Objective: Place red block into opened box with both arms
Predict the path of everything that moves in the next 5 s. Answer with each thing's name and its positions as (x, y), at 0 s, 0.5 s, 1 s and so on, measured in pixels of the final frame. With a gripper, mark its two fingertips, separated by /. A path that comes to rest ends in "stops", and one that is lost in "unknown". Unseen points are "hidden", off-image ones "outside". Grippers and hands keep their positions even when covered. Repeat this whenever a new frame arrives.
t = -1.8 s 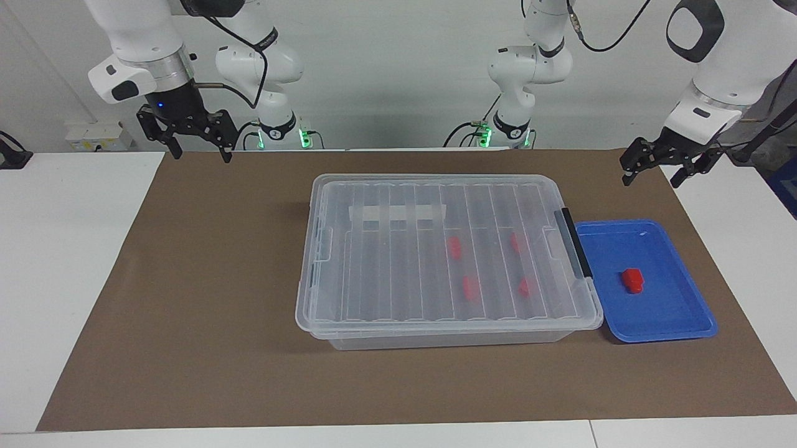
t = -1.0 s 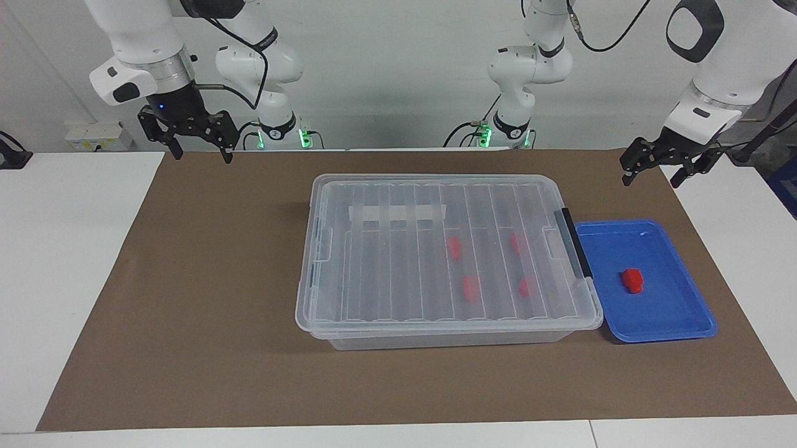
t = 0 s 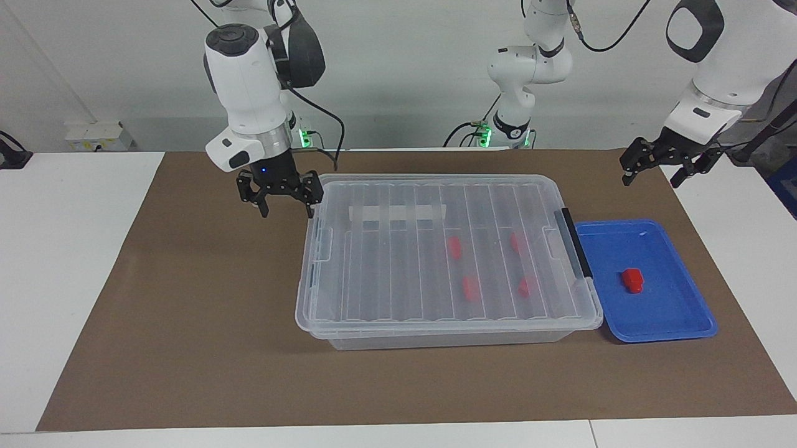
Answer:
clear plastic box lid: (441, 251) (441, 251) (441, 251) (440, 251) (427, 252) (390, 253) (361, 253) (361, 253) (361, 253) (361, 253) (348, 253)
robot's left gripper: (629, 182)/(674, 184) (629, 182)/(674, 184) (629, 182)/(674, 184) (630, 182)/(674, 183) (630, 182)/(674, 183) (636, 184)/(680, 183) (659, 222)/(697, 215) (636, 256)/(672, 252) (620, 263)/(656, 263) (630, 267)/(662, 265) (617, 279)/(651, 278)
robot's right gripper: (267, 213)/(309, 214) (279, 230)/(319, 230) (283, 230)/(322, 230) (277, 226)/(316, 225) (263, 228)/(302, 225) (223, 227)/(263, 220) (188, 231)/(228, 220) (168, 232)/(209, 220) (193, 230)/(235, 226) (210, 228)/(248, 228) (191, 228)/(229, 228)

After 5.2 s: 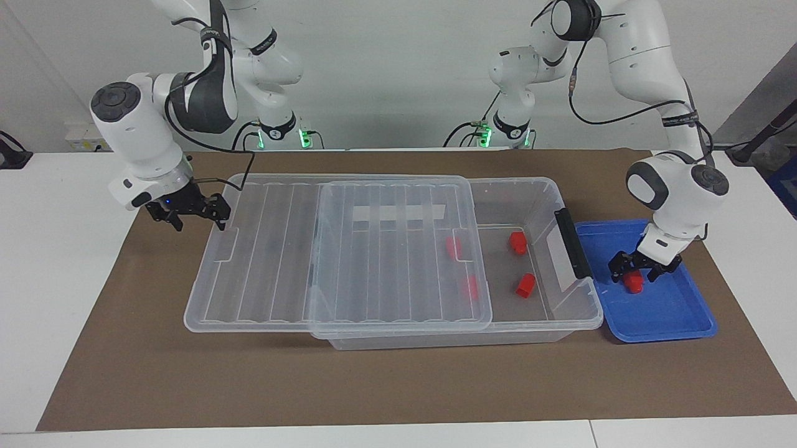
red block: (633, 280) (634, 281) (634, 281) (650, 273) (658, 269) (643, 263) (600, 246) (535, 246) (520, 245) (507, 256) (500, 262)
robot's left gripper: (618, 281)/(651, 280) (621, 283)/(645, 282) (626, 283)/(638, 283) (641, 273)/(654, 274) (650, 268)/(663, 268) (647, 259)/(660, 259) (582, 247)/(594, 243) (522, 255)/(534, 250) (510, 248)/(521, 244) (494, 261)/(504, 257) (490, 269)/(500, 265)
robot's right gripper: (181, 228)/(221, 227) (174, 228)/(215, 226) (168, 214)/(211, 215) (166, 181)/(210, 185) (172, 169)/(220, 171) (174, 169)/(221, 171) (167, 170)/(214, 173) stops

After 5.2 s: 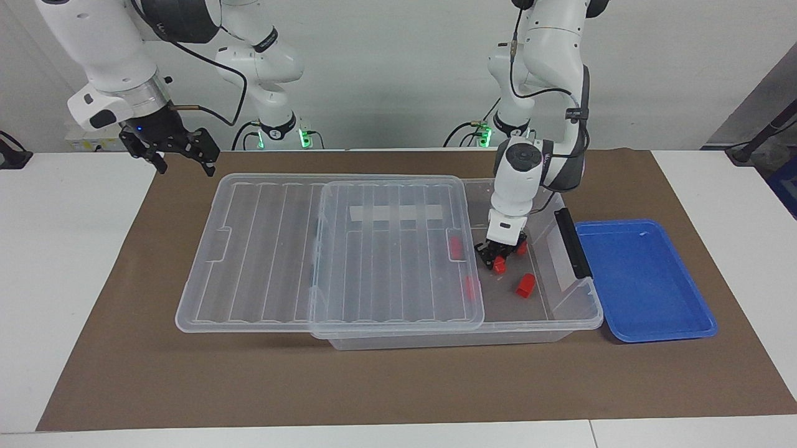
clear plastic box lid: (334, 253) (334, 253) (334, 253) (334, 253) (340, 253) (354, 253) (398, 253) (431, 251) (439, 251) stops
robot's left gripper: (490, 269)/(500, 265) (487, 270)/(515, 258) (512, 244)/(540, 227) (590, 234)/(610, 211) (665, 205)/(704, 199) (657, 204)/(700, 203) (665, 178)/(713, 177) (660, 151)/(708, 150) (647, 165)/(694, 166) (626, 162)/(672, 166) (619, 164)/(664, 167)
robot's right gripper: (166, 170)/(210, 173) (160, 182)/(202, 185) (166, 217)/(172, 218) (170, 241)/(170, 241) (195, 251)/(195, 251) (238, 249)/(238, 249) (272, 242)/(272, 242) (294, 236)/(294, 236) (302, 234)/(302, 234) stops

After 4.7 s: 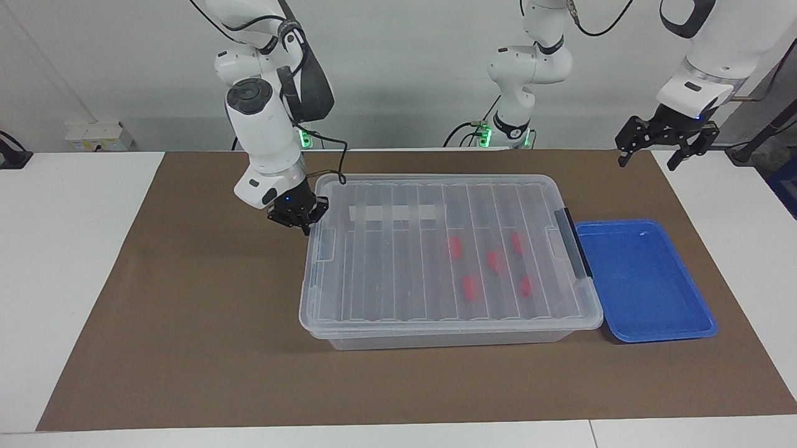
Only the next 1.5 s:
robot's left gripper: (625, 164)/(671, 166) (613, 165)/(658, 168) (604, 166)/(648, 169) (606, 165)/(649, 169)
robot's right gripper: (308, 232)/(308, 232) (294, 224)/(295, 224) (222, 205)/(249, 206) (179, 173)/(221, 179)

